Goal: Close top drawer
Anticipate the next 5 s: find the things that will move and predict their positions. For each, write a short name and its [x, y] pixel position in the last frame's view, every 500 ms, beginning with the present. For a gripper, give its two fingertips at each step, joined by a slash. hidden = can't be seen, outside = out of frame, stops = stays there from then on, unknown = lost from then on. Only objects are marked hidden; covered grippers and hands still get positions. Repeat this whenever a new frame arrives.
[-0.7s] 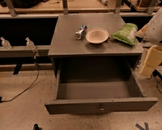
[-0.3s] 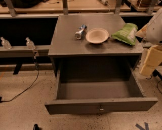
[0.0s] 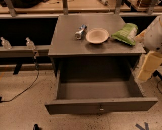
grey top drawer: [100, 88] [100, 88] [100, 88] [100, 88] [100, 88] [100, 87] [99, 87] [99, 85] [98, 80] [97, 76] [96, 73]
robot gripper with yellow fingers: [134, 39]/[137, 81] [126, 62]/[127, 103] [122, 72]/[122, 112] [121, 72]/[120, 111] [119, 75]/[119, 112] [117, 78]/[118, 112] [114, 80]/[115, 107] [112, 80]/[112, 100] [110, 78]/[110, 89] [108, 71]/[108, 84] [107, 66]/[106, 75]

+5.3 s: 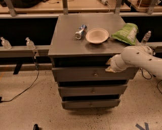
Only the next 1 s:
robot gripper with yellow fingers: [106, 64]/[105, 70] [106, 62]/[105, 73] [106, 64]/[105, 75]

